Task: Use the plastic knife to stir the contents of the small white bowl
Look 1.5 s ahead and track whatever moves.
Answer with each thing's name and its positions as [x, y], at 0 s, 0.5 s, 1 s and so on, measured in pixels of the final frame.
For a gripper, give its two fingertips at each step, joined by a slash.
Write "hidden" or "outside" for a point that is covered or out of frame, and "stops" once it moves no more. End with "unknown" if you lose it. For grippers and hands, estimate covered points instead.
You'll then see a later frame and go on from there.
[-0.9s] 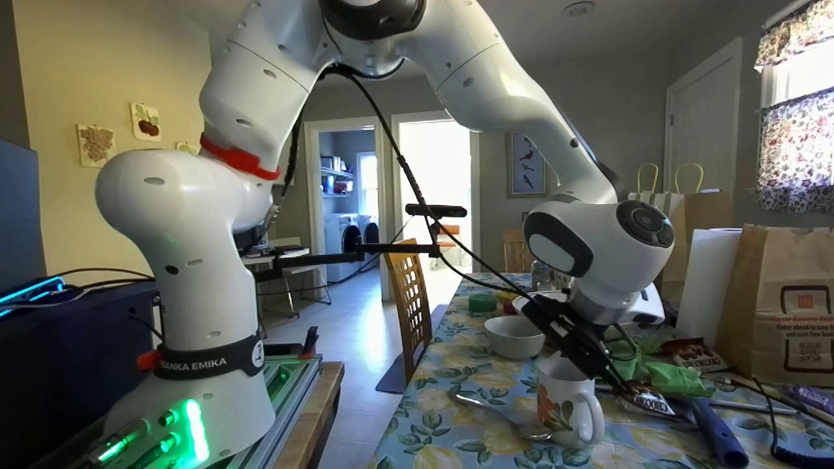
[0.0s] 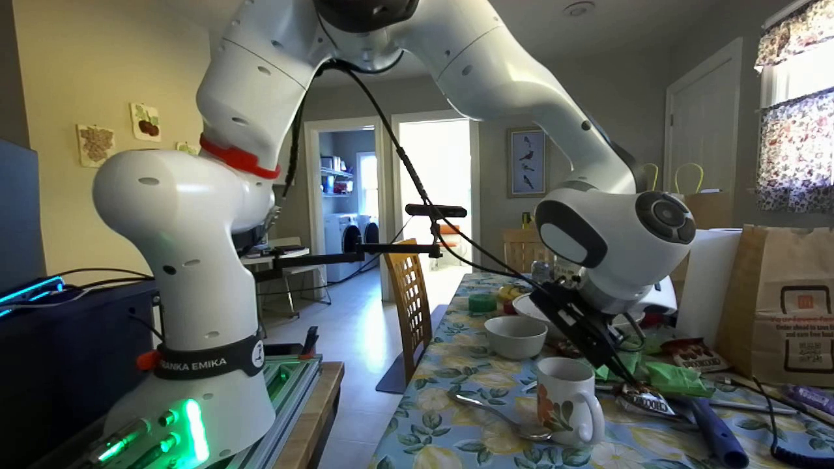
gripper: [582, 348]/[556, 320] [568, 275]/[540, 241] [561, 247]/[535, 212] [561, 247]/[534, 212]

